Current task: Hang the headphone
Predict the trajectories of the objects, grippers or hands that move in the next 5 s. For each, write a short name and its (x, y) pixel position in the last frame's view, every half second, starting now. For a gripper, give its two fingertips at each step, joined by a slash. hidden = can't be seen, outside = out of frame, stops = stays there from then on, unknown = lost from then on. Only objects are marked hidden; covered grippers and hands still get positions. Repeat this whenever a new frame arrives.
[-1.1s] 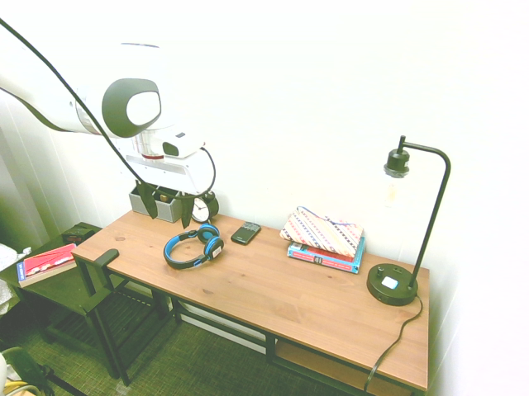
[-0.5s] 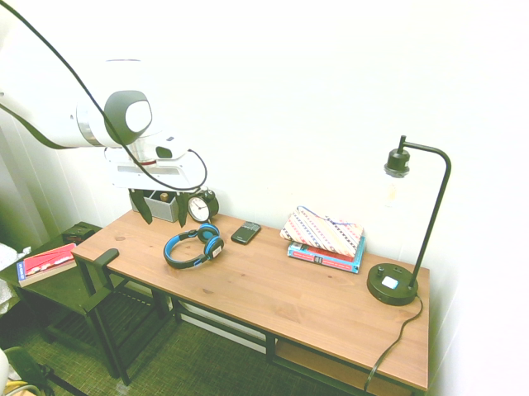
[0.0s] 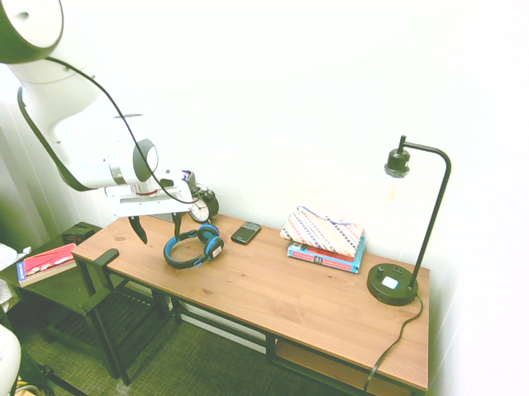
blue and black headphones: (193, 247) (193, 246) (193, 246) (180, 235) (159, 218) (126, 242) (87, 282) (67, 309) (83, 312) (94, 311) (95, 315)
gripper: (178, 238)/(149, 240) (184, 247)/(157, 249) (181, 245)/(159, 246) (172, 248)/(165, 248) (149, 232)/(149, 232) (64, 230)/(64, 230) (12, 278)/(12, 278) (50, 298)/(50, 297) (67, 300)/(67, 300) (76, 300)/(76, 300) (82, 297)/(79, 294)

